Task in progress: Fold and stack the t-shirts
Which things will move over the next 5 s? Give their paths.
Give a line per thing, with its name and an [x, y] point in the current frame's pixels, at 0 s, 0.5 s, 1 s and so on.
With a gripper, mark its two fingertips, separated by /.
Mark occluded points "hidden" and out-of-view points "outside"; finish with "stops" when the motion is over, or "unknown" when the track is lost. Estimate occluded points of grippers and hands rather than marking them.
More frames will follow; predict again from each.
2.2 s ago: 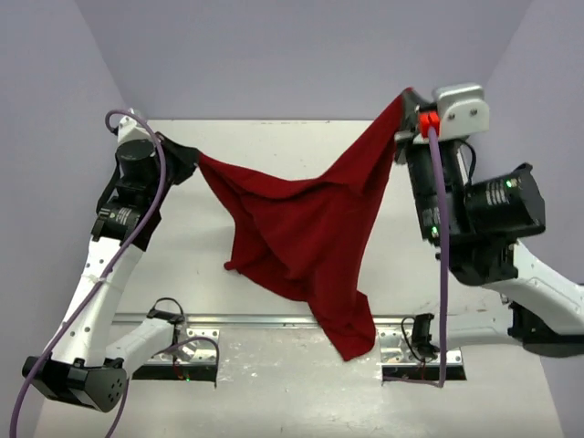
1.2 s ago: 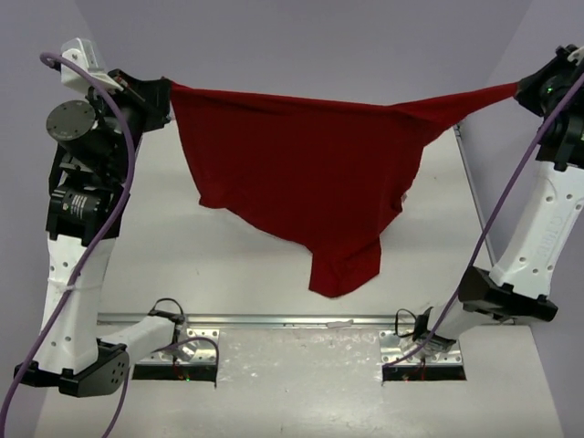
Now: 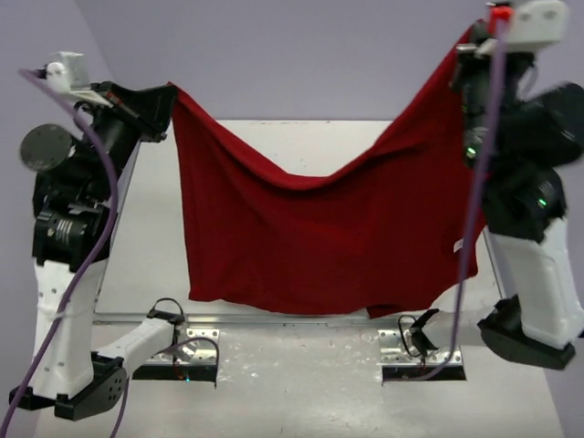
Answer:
red t-shirt: [342, 224] [322, 223] [321, 205] [318, 202] [319, 208] stops
left gripper: [174, 86]/[177, 90] [217, 122]/[216, 128] [229, 130]/[226, 133] [230, 120]/[227, 124] [229, 142]/[227, 146] [225, 140]/[222, 145] [222, 144]/[219, 149] [222, 155]/[219, 160] [217, 171]/[214, 174] [201, 192]/[214, 178] [194, 184]/[226, 157]
right gripper: [474, 26]/[478, 24] [411, 106]/[414, 111] [396, 109]/[399, 113] [404, 121]/[406, 125] [396, 149]/[398, 152] [400, 149]/[402, 153] [403, 149]/[405, 153] [401, 167]/[403, 171] [400, 178]/[403, 182] [397, 184]/[409, 194] [389, 183]/[410, 196]

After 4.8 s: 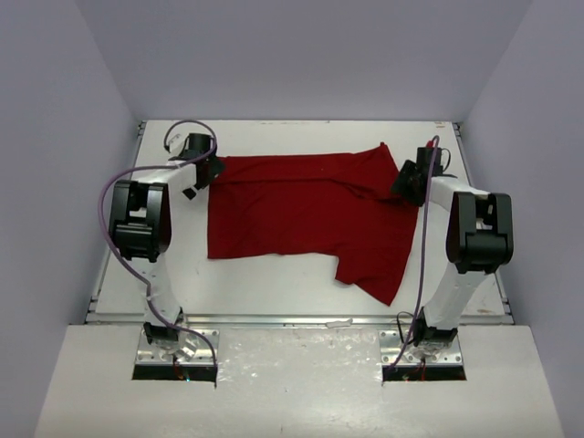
left gripper: [190, 198]/[222, 167] [199, 168]/[232, 145] [203, 168]/[229, 149] [207, 168]/[227, 154] [209, 168]/[225, 157] [210, 168]/[225, 157] [211, 168]/[225, 157] [211, 168]/[225, 157] [211, 168]/[225, 157] [211, 169]/[226, 157] [214, 171]/[226, 159]
right gripper: [392, 190]/[413, 204] [384, 174]/[405, 185] [380, 165]/[400, 173] [377, 155]/[395, 161] [378, 150]/[391, 155] [380, 150]/[390, 155] [381, 141]/[392, 148] [381, 138]/[393, 145] [383, 143]/[391, 148] [387, 153]/[391, 157] [399, 154]/[406, 163]

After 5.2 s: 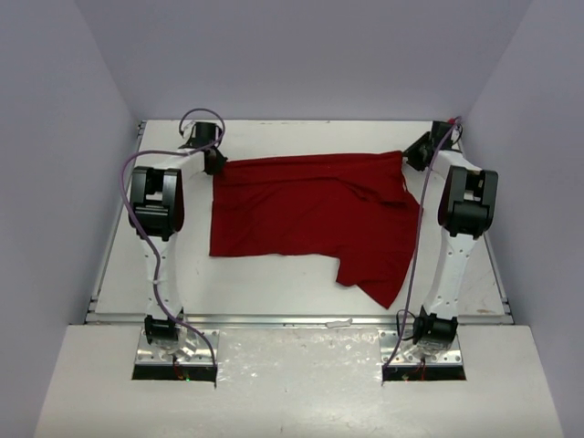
left gripper: [215, 172]/[226, 161] [202, 169]/[227, 149] [215, 169]/[241, 149] [215, 161]/[235, 145] [200, 140]/[229, 118] [186, 204]/[222, 200] [194, 270]/[225, 243] [200, 267]/[220, 249] [206, 255]/[216, 245] [212, 244]/[217, 239] [213, 243]/[217, 238]
right gripper: [404, 153]/[412, 165] [397, 158]/[415, 175] [390, 144]/[403, 158] [384, 136]/[397, 150] [369, 114]/[387, 132] [364, 168]/[391, 193] [373, 225]/[402, 243] [377, 259]/[404, 275] [379, 285]/[404, 302] [386, 291]/[402, 303] [390, 284]/[395, 289]

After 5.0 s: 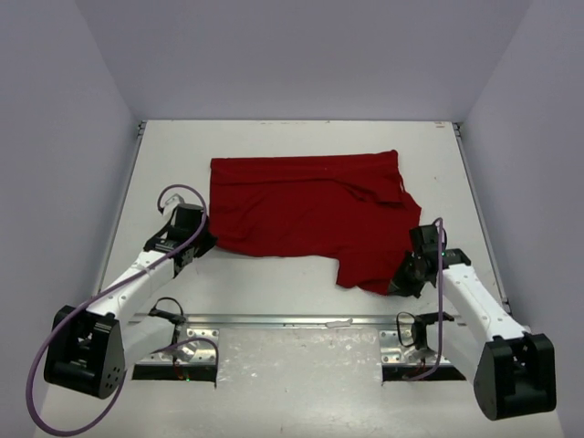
red t-shirt: [322, 213] [315, 203] [311, 192] [310, 189] stops
left gripper: [213, 244]/[217, 239] [213, 223]/[218, 217] [210, 205]/[215, 198] [208, 202]/[218, 188] [206, 197]/[219, 180] [203, 195]/[218, 177] [202, 192]/[219, 173] [188, 199]/[221, 165] [187, 233]/[223, 200] [189, 236]/[225, 204] [190, 238]/[226, 207]
right gripper: [390, 288]/[395, 293] [394, 208]/[400, 214] [393, 159]/[399, 166] [389, 147]/[394, 153] [386, 147]/[391, 151] [386, 144]/[393, 150] [381, 147]/[394, 154] [365, 157]/[383, 167] [357, 176]/[373, 188] [355, 168]/[371, 178] [357, 176]/[370, 185]

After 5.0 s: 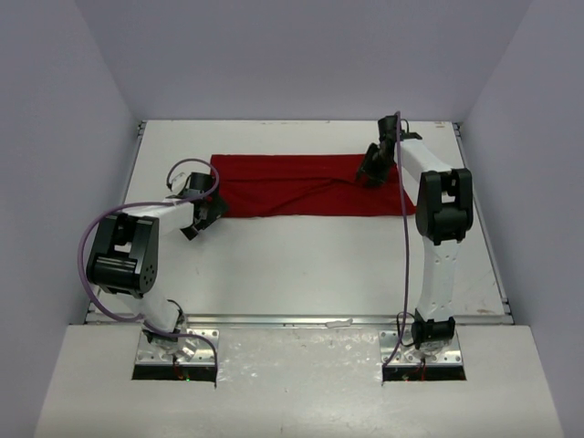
red t-shirt: [309, 185] [310, 185] [310, 184] [310, 184] [311, 184] [311, 184] [311, 184] [311, 184] [312, 186] [314, 189] [317, 196]
left gripper: [190, 238]/[226, 207] [190, 238]/[226, 207] [190, 238]/[226, 207] [190, 238]/[226, 207] [189, 240]/[226, 208] [187, 241]/[225, 209] [194, 229]/[223, 206] [202, 218]/[217, 204] [200, 219]/[215, 205] [193, 223]/[211, 205] [175, 240]/[207, 204]
right gripper: [358, 177]/[370, 185] [360, 171]/[364, 174] [353, 155]/[361, 160] [344, 150]/[360, 158] [354, 150]/[372, 160] [383, 184]/[412, 196] [392, 196]/[424, 209] [395, 201]/[425, 213] [400, 207]/[420, 215] [406, 208]/[414, 214] [403, 213]/[423, 224]

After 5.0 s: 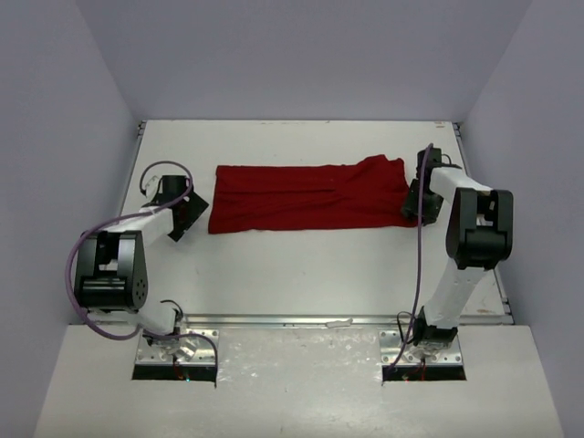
red t-shirt: [317, 196] [316, 196] [316, 197] [303, 190] [293, 206] [299, 225] [305, 231] [306, 231] [306, 230] [293, 212] [282, 201]
left gripper: [175, 240]/[207, 204] [196, 186]/[231, 160] [217, 182]/[256, 169] [215, 200]/[255, 187] [229, 242]/[273, 230] [260, 281]/[305, 269] [264, 269]/[309, 252] [257, 227]/[302, 210] [272, 201]/[312, 195] [263, 171]/[299, 166] [257, 164]/[289, 162]
right gripper: [403, 214]/[423, 224] [376, 171]/[411, 183] [360, 209]/[400, 223] [353, 180]/[389, 185] [332, 172]/[363, 168] [314, 165]/[339, 160] [327, 197]/[350, 194] [346, 250]/[369, 248] [354, 262]/[379, 261] [345, 273]/[367, 271] [329, 276]/[351, 272]

